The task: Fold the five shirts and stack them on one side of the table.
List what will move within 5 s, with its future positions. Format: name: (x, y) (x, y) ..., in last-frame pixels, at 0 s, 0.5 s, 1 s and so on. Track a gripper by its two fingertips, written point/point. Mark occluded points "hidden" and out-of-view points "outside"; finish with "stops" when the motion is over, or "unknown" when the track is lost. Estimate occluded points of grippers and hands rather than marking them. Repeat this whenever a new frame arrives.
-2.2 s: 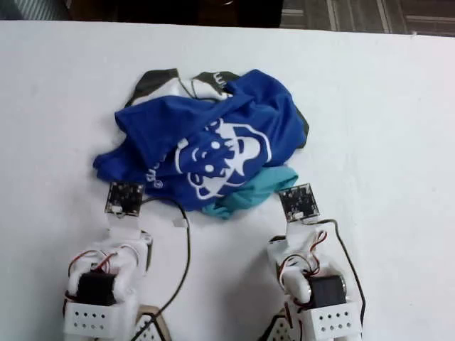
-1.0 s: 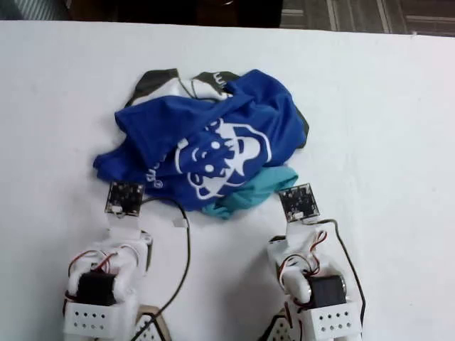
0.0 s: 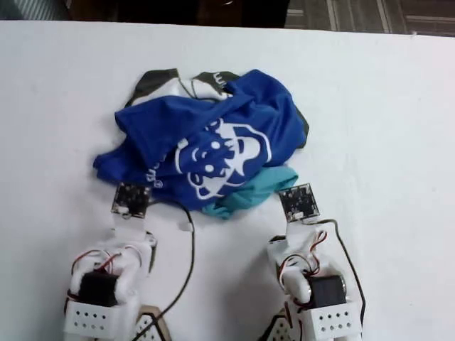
royal blue printed shirt: (205, 140) (205, 140) (205, 140) (205, 140) (205, 140) (205, 141) (179, 144) (99, 154) (38, 165) stops
left gripper: (142, 241)/(135, 240) (78, 179)/(71, 178) (75, 161)/(61, 161) (72, 144)/(51, 145) (138, 124)/(100, 125) (184, 131)/(158, 126) (144, 131)/(135, 131) (91, 125)/(82, 128) outside (136, 80)/(91, 89) (185, 129)/(163, 125)

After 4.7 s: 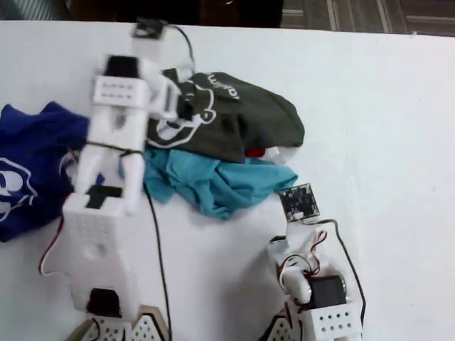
dark olive printed shirt: (213, 117) (215, 118) (161, 121) (47, 138) (41, 152) (41, 158) (32, 164) (22, 171) (29, 180) stops
teal shirt: (207, 179) (207, 180) (200, 180) (176, 172) (176, 171) (176, 171) (171, 172) (165, 172) stops
red shirt: (247, 141) (246, 143) hidden hidden hidden hidden hidden (46, 143) hidden (47, 143) (47, 143)
white shirt: (266, 144) (263, 146) hidden hidden (75, 144) stops
left gripper: (191, 114)/(151, 110) (181, 139)/(172, 135) (104, 117)/(95, 119) outside outside outside (64, 158)/(32, 164) (32, 173)/(9, 177) (111, 153)/(64, 156) (201, 169)/(160, 151) (245, 197)/(211, 169)
right gripper: (283, 242)/(290, 240) (283, 242)/(290, 240) (283, 242)/(290, 240) (283, 242)/(290, 240) (283, 242)/(290, 240) (283, 242)/(290, 240) (283, 242)/(290, 240) (283, 242)/(290, 240) (275, 242)/(282, 240) (319, 186)/(327, 187) (382, 153)/(408, 156)

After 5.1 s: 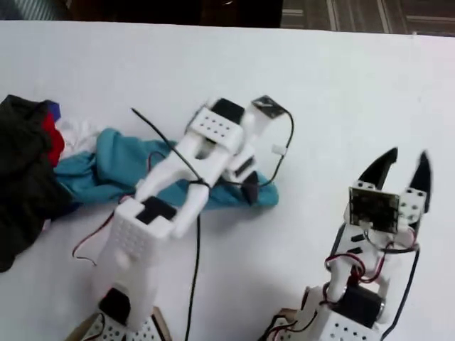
teal shirt: (165, 172) (165, 172) (165, 172) (164, 172) (166, 164) (171, 139) (154, 121) (137, 124) (150, 122) (138, 127) (119, 133)
left gripper: (252, 203)/(219, 174) (269, 204)/(234, 178) (266, 205)/(236, 179) (258, 198)/(239, 181) (261, 152)/(254, 147) (262, 73)/(254, 69) (208, 35)/(199, 33) (165, 37)/(156, 36) (151, 38)/(141, 38) (94, 53)/(85, 56) (55, 70)/(47, 74)
right gripper: (395, 148)/(425, 151) (431, 90)/(451, 97) (431, 71)/(453, 82) (428, 59)/(454, 69) (423, 58)/(453, 65) (422, 59)/(452, 65) (405, 62)/(434, 67) (347, 84)/(375, 84) (259, 131)/(287, 123) (201, 146)/(227, 137) (147, 166)/(171, 153)

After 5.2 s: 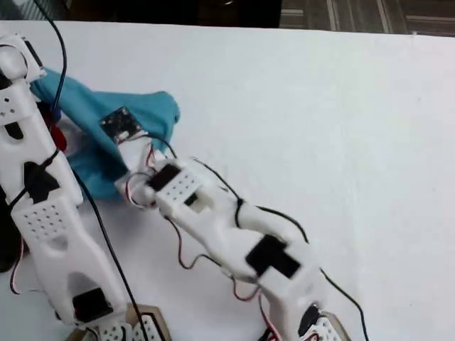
teal shirt: (112, 135) (120, 133) (165, 119) (204, 96) (195, 114) (187, 131) (181, 143) (181, 145) (184, 146) (202, 145) (237, 151)
left gripper: (43, 77)/(35, 81) (50, 73)/(42, 77) (89, 56)/(81, 60) (120, 52)/(111, 54) (107, 79)/(98, 81) (94, 106)/(85, 107) (87, 133)/(77, 134) (89, 159)/(75, 159) (89, 181)/(74, 180) (87, 184)/(73, 183) (97, 187)/(81, 186)
right gripper: (125, 175)/(148, 161) (147, 161)/(155, 157) (217, 109)/(225, 105) (275, 85)/(284, 82) (268, 129)/(284, 120) (261, 173)/(283, 159) (252, 196)/(275, 181) (239, 190)/(256, 179) (241, 174)/(252, 168) (299, 128)/(308, 124) (334, 115)/(354, 108)

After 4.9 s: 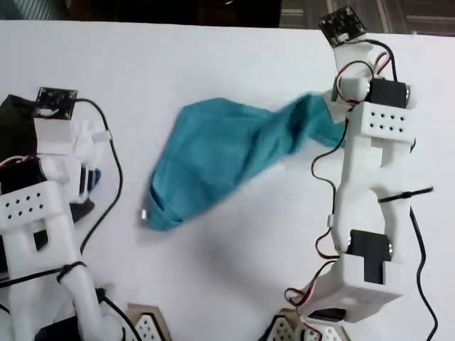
teal shirt: (237, 151) (238, 152) (240, 152) (240, 152) (222, 147) (220, 149) (220, 149) (221, 147) (221, 144) (222, 142) (222, 140)
left gripper: (90, 183)/(74, 183) (127, 202)/(109, 196) (165, 221)/(144, 208) (163, 223)/(155, 217) (117, 188)/(109, 185) (126, 192)/(98, 183) (124, 212)/(102, 199) (114, 188)/(97, 179) (104, 164)/(92, 159) (97, 145)/(88, 143) (99, 143)/(90, 140)
right gripper: (333, 108)/(348, 102) (340, 142)/(379, 129) (347, 175)/(409, 155) (340, 192)/(411, 170) (336, 196)/(407, 173) (331, 201)/(394, 180) (330, 201)/(392, 180) (291, 192)/(341, 174) (252, 183)/(291, 167) (220, 173)/(245, 161) (226, 153)/(234, 149)

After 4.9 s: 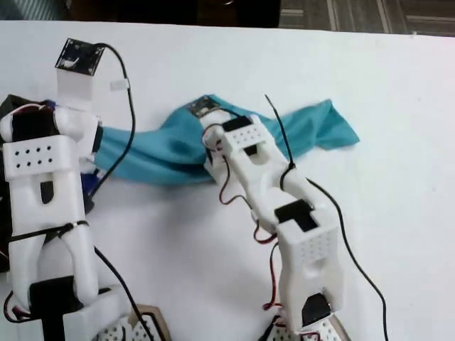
teal shirt: (222, 142) (222, 133) (226, 139) (226, 153) (226, 153) (219, 149) (225, 139) (230, 129) (231, 126) stops
left gripper: (97, 145)/(88, 143) (107, 134)/(98, 131) (117, 129)/(108, 126) (117, 140)/(109, 138) (113, 140)/(104, 139) (111, 129)/(103, 128) (118, 123)/(109, 122) (121, 119)/(113, 119) stops
right gripper: (217, 161)/(225, 157) (261, 121)/(269, 118) (288, 112)/(307, 105) (274, 151)/(304, 139) (225, 192)/(245, 181) (220, 171)/(230, 165) (260, 126)/(268, 123) (268, 109)/(276, 106) (276, 96)/(301, 87) (255, 111)/(290, 97) (234, 140)/(263, 125)

